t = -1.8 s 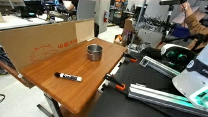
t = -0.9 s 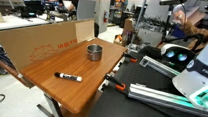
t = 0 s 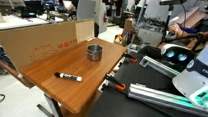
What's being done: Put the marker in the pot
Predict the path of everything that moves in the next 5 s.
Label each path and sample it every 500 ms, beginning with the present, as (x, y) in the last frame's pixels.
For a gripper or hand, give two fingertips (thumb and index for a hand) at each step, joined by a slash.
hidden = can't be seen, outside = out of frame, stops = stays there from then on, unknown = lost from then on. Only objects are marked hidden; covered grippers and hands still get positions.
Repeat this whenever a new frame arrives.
black and white marker: (68, 77) (68, 77) (68, 77) (68, 77) (68, 77) (68, 77) (68, 77) (69, 76) (69, 73) (65, 66) (64, 52)
operator's hand: (174, 24)/(169, 27) (173, 31)/(168, 34) outside outside outside outside outside outside outside outside (171, 31)/(166, 34)
gripper: (117, 16)/(110, 17) (105, 29)/(96, 32) (98, 41)/(89, 46) (89, 48)/(79, 55) (82, 56)/(71, 64) (78, 62)/(66, 72) (75, 68)/(61, 78) (71, 71)/(65, 76) (69, 72)/(66, 74) (66, 64)/(63, 66) (61, 49)/(57, 50)

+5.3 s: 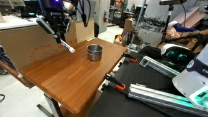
black and white marker: (66, 45) (76, 41) (84, 40) (88, 37) (90, 38) (91, 40) (92, 42) (92, 44) (91, 47) stops
operator's hand: (172, 28)/(167, 31) (176, 27)/(170, 30) (178, 26)/(173, 29) (178, 27)/(173, 30) (179, 29)/(173, 32) (180, 31)/(175, 34) (180, 32)/(175, 35) (180, 30)/(174, 33) (179, 29)/(174, 32) (178, 21)/(172, 24) (176, 21)/(170, 24)
gripper: (64, 42)/(60, 43) (74, 35)/(71, 36) (82, 37)/(80, 38) (86, 32)/(83, 33) (90, 35)/(88, 36) (91, 37)/(89, 38) (91, 38)/(89, 39) (91, 42)/(87, 44) (93, 40)/(85, 44) (94, 37)/(84, 41) (102, 23)/(91, 25)

